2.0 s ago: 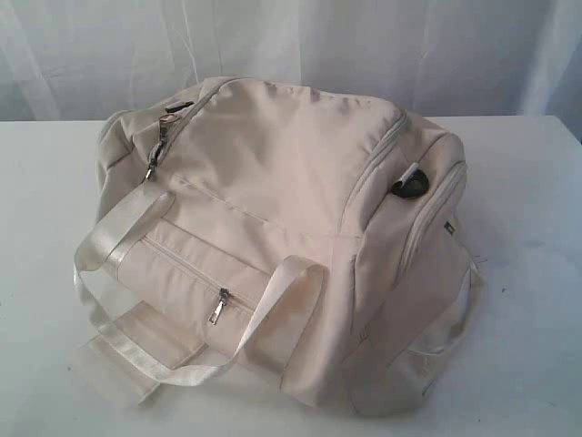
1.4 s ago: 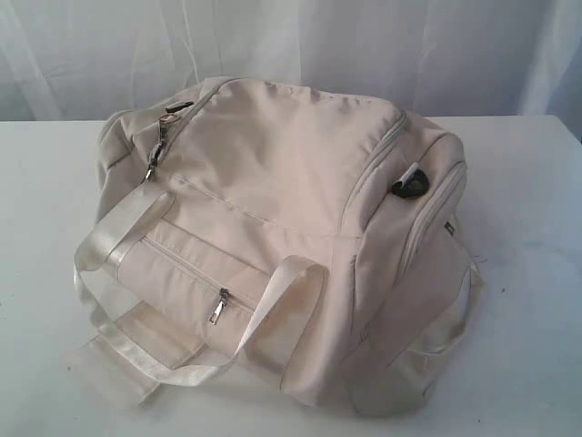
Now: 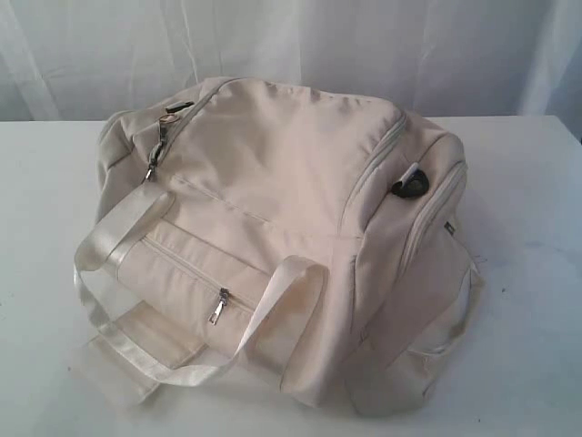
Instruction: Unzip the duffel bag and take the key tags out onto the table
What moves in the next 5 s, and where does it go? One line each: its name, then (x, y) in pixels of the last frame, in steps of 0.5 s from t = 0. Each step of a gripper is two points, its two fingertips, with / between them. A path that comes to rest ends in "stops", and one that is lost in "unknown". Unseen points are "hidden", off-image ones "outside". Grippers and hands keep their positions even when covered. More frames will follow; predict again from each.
cream duffel bag: (280, 239) (280, 239) (280, 239) (280, 239) (280, 239) (280, 239) (284, 241) (273, 254) (258, 270) (256, 273) (254, 274)
robot's left gripper: outside outside (29, 151)/(33, 151) (68, 171)/(89, 169) (100, 207)/(138, 193) (91, 203)/(131, 193) (128, 213)/(134, 210) (100, 256)/(107, 253) (72, 299)/(80, 297) (56, 293)/(99, 282) (11, 224)/(60, 220)
robot's right gripper: outside outside outside (535, 264)/(535, 264) (528, 268)/(528, 268) (522, 264)/(522, 264) (522, 263)/(522, 263) (521, 265)/(521, 265) (505, 248)/(505, 248) (503, 235)/(503, 235) (438, 181)/(438, 181)

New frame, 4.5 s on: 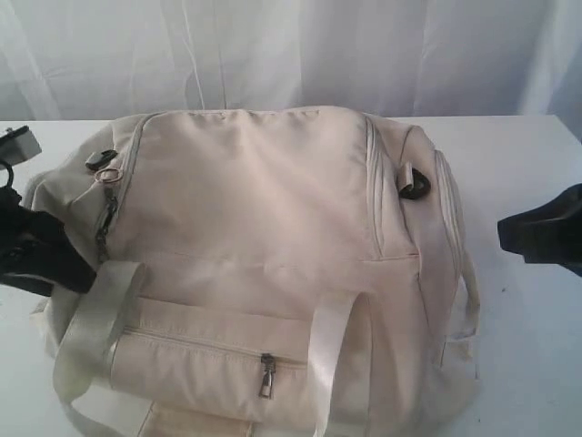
robot's left gripper: (56, 293)/(99, 282) (11, 224)/(60, 220) outside/(20, 247) outside/(31, 251) outside/(31, 250) stops
robot's right gripper: (503, 235)/(503, 235) (438, 181)/(438, 181) (219, 149)/(219, 149) (99, 251)/(143, 205) (69, 249)/(120, 205) (80, 274)/(126, 239) (95, 265)/(99, 262) (103, 236)/(106, 234) (140, 207)/(143, 205) (142, 202)/(162, 190) (111, 275)/(153, 237)

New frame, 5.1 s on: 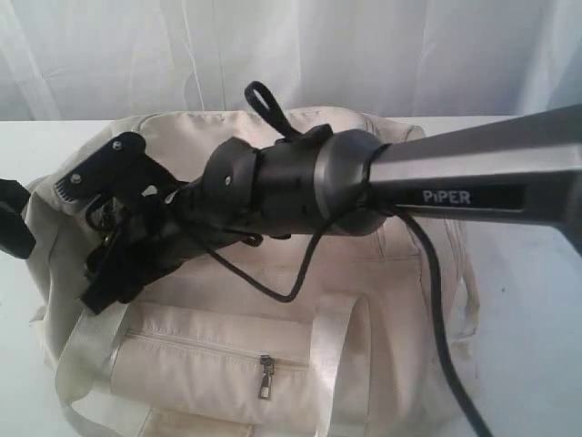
robot's right gripper: (98, 280)/(140, 239) (93, 262)/(136, 223) (99, 263)/(134, 231) (111, 266)/(131, 247) (103, 276)/(137, 247) (89, 271)/(130, 238) (95, 263)/(123, 240) (94, 270)/(121, 250) (78, 267)/(128, 241) (90, 261)/(119, 245) (76, 249)/(106, 232)

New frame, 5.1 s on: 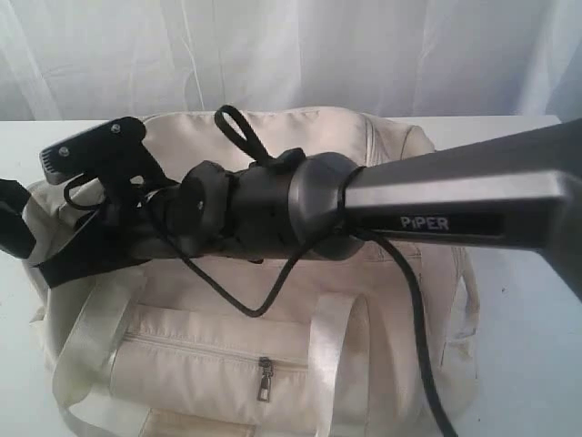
robot's left gripper: outside/(36, 247) outside/(35, 247) (7, 247)/(11, 246) (7, 246)/(11, 245) (7, 245)/(11, 245) (7, 245)/(11, 245) (7, 245)/(11, 245) (25, 236)/(39, 234) (52, 243)/(91, 234) (83, 243)/(87, 241) (44, 256)/(108, 242)
robot's right gripper: (81, 243)/(111, 227) (110, 206)/(137, 193) (120, 166)/(120, 166) (96, 246)/(136, 221) (88, 264)/(127, 238) (104, 262)/(120, 251) (96, 247)/(106, 240) (107, 222)/(117, 215) (118, 230)/(127, 224) stops

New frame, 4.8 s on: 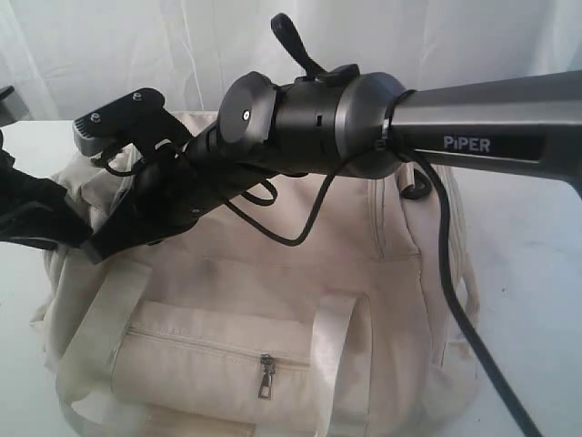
robot's left gripper: (60, 245)/(94, 237) (44, 261)/(103, 248) (80, 260)/(93, 256) (84, 258)/(88, 256) (84, 258)/(88, 256) (84, 257)/(88, 256) (84, 257)/(89, 256) (87, 256)/(91, 255) (87, 256)/(91, 254) (88, 255)/(92, 254) (69, 231)/(108, 220)
robot's right gripper: (120, 232)/(129, 226) (120, 232)/(129, 226) (120, 233)/(129, 227) (120, 240)/(132, 232) (123, 249)/(138, 236) (133, 252)/(137, 248) (138, 207)/(139, 206) (132, 135)/(133, 134) (154, 91)/(155, 91) (172, 83)/(173, 83) (176, 106)/(177, 106)

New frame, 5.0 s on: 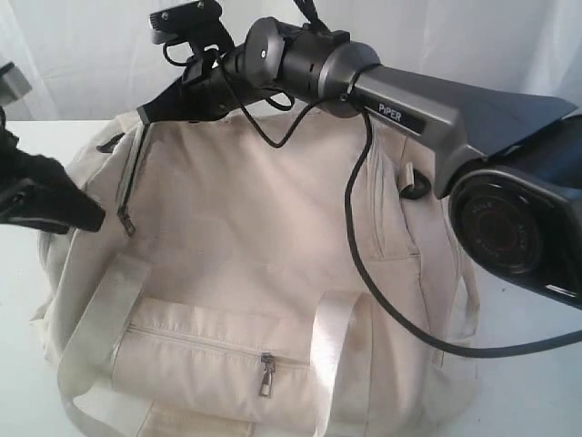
robot's left gripper: (69, 231)/(108, 220) (74, 167)/(123, 152) (135, 166)/(152, 163) (120, 198)/(127, 197) (96, 212)/(104, 212) (92, 213)/(99, 213) stops
robot's right gripper: (176, 106)/(177, 106) (173, 97)/(173, 97) (171, 112)/(171, 112) (170, 116)/(170, 116) (175, 107)/(176, 107) (178, 136)/(178, 136) (136, 170)/(145, 130) (144, 157)/(154, 118) (146, 169)/(156, 134) (150, 165)/(157, 142) (164, 142)/(173, 119)

